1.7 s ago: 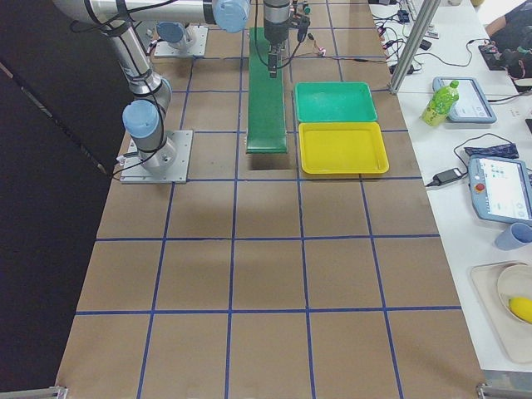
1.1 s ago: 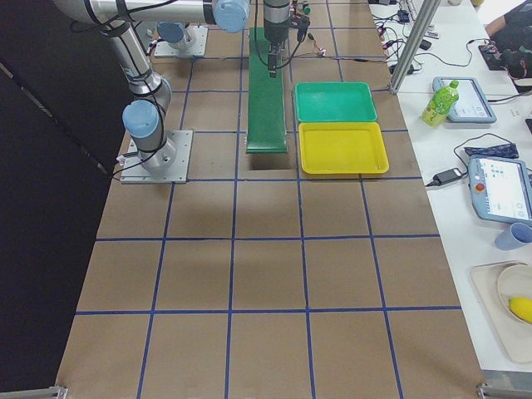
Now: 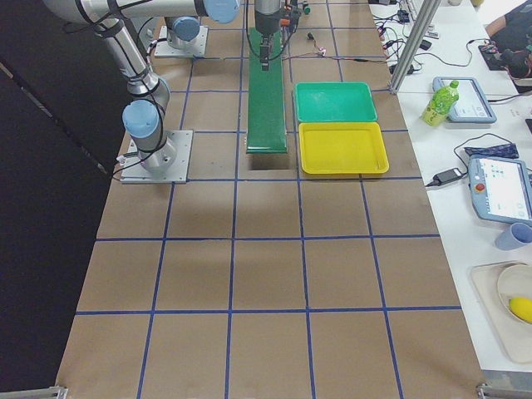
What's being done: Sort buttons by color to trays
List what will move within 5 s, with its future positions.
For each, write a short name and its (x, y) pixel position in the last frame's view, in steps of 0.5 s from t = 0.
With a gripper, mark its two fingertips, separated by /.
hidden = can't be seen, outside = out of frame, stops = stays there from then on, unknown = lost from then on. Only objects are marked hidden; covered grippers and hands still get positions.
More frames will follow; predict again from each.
plain orange cylinder: (284, 22) hidden hidden hidden hidden (269, 32) (269, 35) (269, 37) (268, 40) (268, 43) (268, 45)
robot's left gripper: (293, 10)/(293, 17) (288, 16)/(287, 23) (284, 22)/(284, 27) (291, 17)/(288, 21) (282, 22)/(274, 24) (272, 32)/(263, 33) (274, 32)/(260, 32) (286, 11)/(269, 12) (302, 2)/(289, 5) (303, 10)/(292, 13) (301, 14)/(290, 17)

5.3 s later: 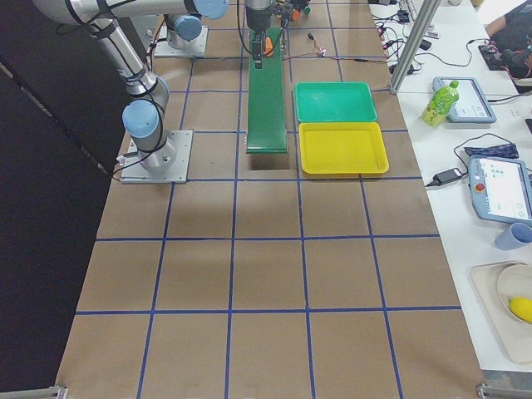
plain orange cylinder: (268, 47) (267, 49) (267, 51) (267, 54) (267, 56) (267, 59) (267, 61) (267, 63) (267, 65) (267, 67) (267, 70)
orange cylinder with white print: (294, 14) (283, 20) (271, 25) (264, 30) (263, 35) (262, 39) (262, 42) (262, 44) (262, 46) (262, 48) (262, 50)
robot's left gripper: (300, 16)/(291, 19) (297, 11)/(290, 13) (275, 25)/(266, 25) (269, 41)/(259, 41) (277, 29)/(260, 30) (286, 3)/(271, 6) outside outside outside/(293, 5) (297, 1)/(294, 4) outside
robot's right gripper: (261, 54)/(257, 69) (254, 57)/(249, 73) (254, 56)/(249, 72) (252, 56)/(247, 72) (250, 57)/(245, 73) (250, 58)/(245, 74) (250, 59)/(244, 74) (249, 59)/(244, 75) (249, 59)/(244, 74) (248, 57)/(243, 73) (248, 54)/(243, 71)

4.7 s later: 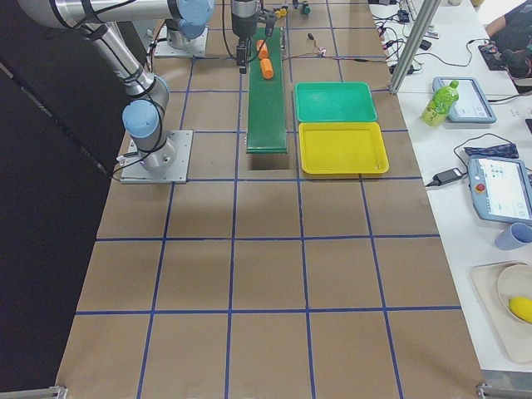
plain orange cylinder: (267, 68) (267, 71) (267, 73) (267, 76) (267, 78) (267, 80) (267, 83) (267, 86) (267, 88) (267, 91) (268, 93)
orange cylinder with white print: (262, 49) (262, 51) (262, 53) (262, 56) (262, 58) (262, 61) (262, 63) (263, 65) (264, 67) (265, 70) (266, 72)
green push button: (295, 6) (284, 12) (274, 18) (269, 29) (267, 37) (267, 43) (267, 47) (267, 50) (268, 52) (268, 55) (268, 58)
robot's left gripper: outside/(295, 2) outside (274, 9)/(275, 12) (269, 22)/(270, 26) (268, 29)/(267, 33) (265, 33)/(263, 36) (266, 33)/(261, 40) (267, 35)/(261, 44) (265, 40)/(264, 47) (270, 30)/(271, 36) (282, 2)/(281, 10)

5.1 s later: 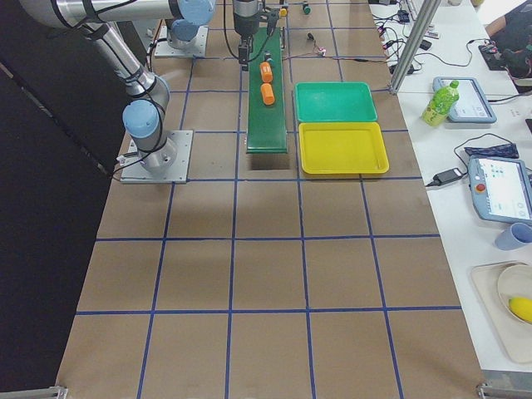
plain orange cylinder: (268, 94) (268, 96) (268, 99) (268, 102) (268, 104) (268, 107) (268, 110) (268, 114) (268, 116) (268, 119) (268, 122)
orange cylinder with white print: (266, 72) (265, 75) (265, 77) (265, 79) (265, 82) (265, 84) (265, 87) (265, 90) (265, 93) (265, 95) (266, 98)
green push button: (269, 58) (269, 61) (269, 63) (269, 64) (269, 67) (269, 69) (269, 72) (269, 74) (269, 77) (269, 80) (269, 82)
green push button: (306, 8) (306, 8) (306, 8) (306, 8) (305, 8) (294, 11) (283, 14) (273, 19) (269, 29) (265, 40) hidden
robot's left gripper: outside/(284, 6) outside outside/(303, 2) (311, 1)/(302, 8) (308, 8)/(302, 13) (303, 9)/(300, 12) (296, 3)/(294, 6) (270, 24)/(269, 27) (265, 34)/(265, 38) (274, 19)/(275, 28) outside/(290, 9)
robot's right gripper: (250, 53)/(245, 70) (250, 54)/(245, 71) (250, 54)/(245, 70) (238, 54)/(232, 70) (219, 50)/(212, 66) (215, 49)/(208, 65) (224, 49)/(217, 65) (233, 54)/(215, 67) (245, 62)/(222, 70) (258, 68)/(235, 74) (276, 67)/(255, 72)

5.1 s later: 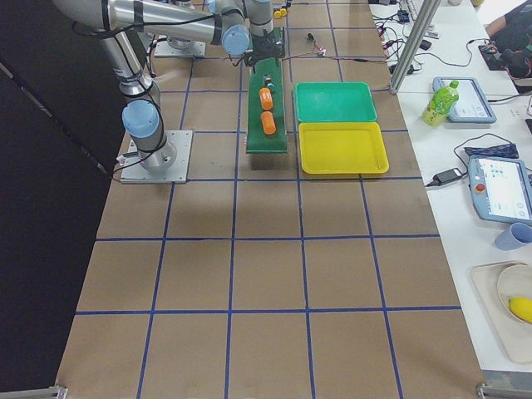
plain orange cylinder: (269, 123) (269, 126) (269, 129) (269, 131) (269, 135) (269, 140) (271, 148) (276, 162) (281, 176) (281, 181) (280, 183)
orange cylinder with white print: (266, 99) (266, 101) (266, 104) (266, 107) (266, 110) (266, 114) (266, 118) (266, 122) (266, 125) (266, 128) (266, 131)
green push button: (269, 82) (269, 85) (269, 87) (269, 90) (273, 89) (280, 87) (289, 88) (301, 95) (312, 101) stops
robot's left gripper: outside/(291, 7) (293, 2)/(291, 10) (291, 5)/(289, 13) (290, 6)/(287, 13) (289, 6)/(286, 13) (289, 8)/(287, 15) (290, 7)/(289, 13) (285, 9)/(284, 16) (269, 27)/(269, 34) (270, 33)/(270, 41) (276, 24)/(276, 33)
robot's right gripper: (278, 71)/(257, 75) (279, 77)/(259, 80) (274, 79)/(254, 81) (274, 87)/(255, 88) (269, 95)/(257, 96) (272, 94)/(265, 95) (298, 83)/(290, 84) (318, 92)/(311, 94) (322, 93)/(305, 97) (301, 82)/(281, 86) (272, 72)/(259, 83)

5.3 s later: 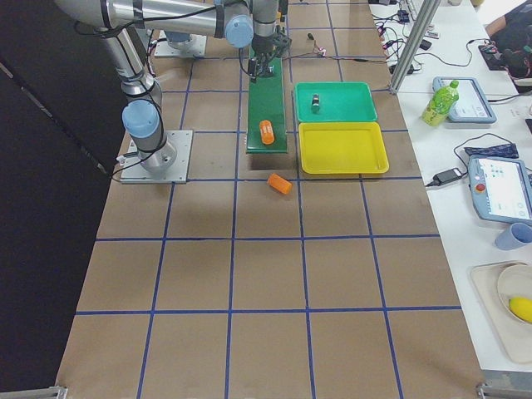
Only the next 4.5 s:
orange cylinder with white print: (266, 132) (267, 136) (269, 141) (276, 151) (283, 162) (287, 168) stops
green push button: (267, 71) (267, 74) (267, 76) (267, 79) (267, 81) (267, 83) (267, 86) (281, 90) (299, 96) (318, 101)
robot's left gripper: (283, 12)/(285, 21) (285, 0)/(285, 9) (285, 5)/(285, 13) (281, 7)/(282, 15) (280, 10)/(281, 17) (279, 8)/(278, 14) (282, 7)/(282, 13) (270, 26)/(273, 33) (269, 36)/(271, 44) (276, 22)/(277, 32)
robot's right gripper: (264, 70)/(253, 82) (257, 68)/(251, 82) (260, 64)/(255, 79) (265, 67)/(261, 83) (262, 69)/(260, 85) (260, 77)/(258, 92) (259, 82)/(257, 93) (266, 85)/(265, 90) (298, 78)/(297, 84) (319, 97)/(318, 103)

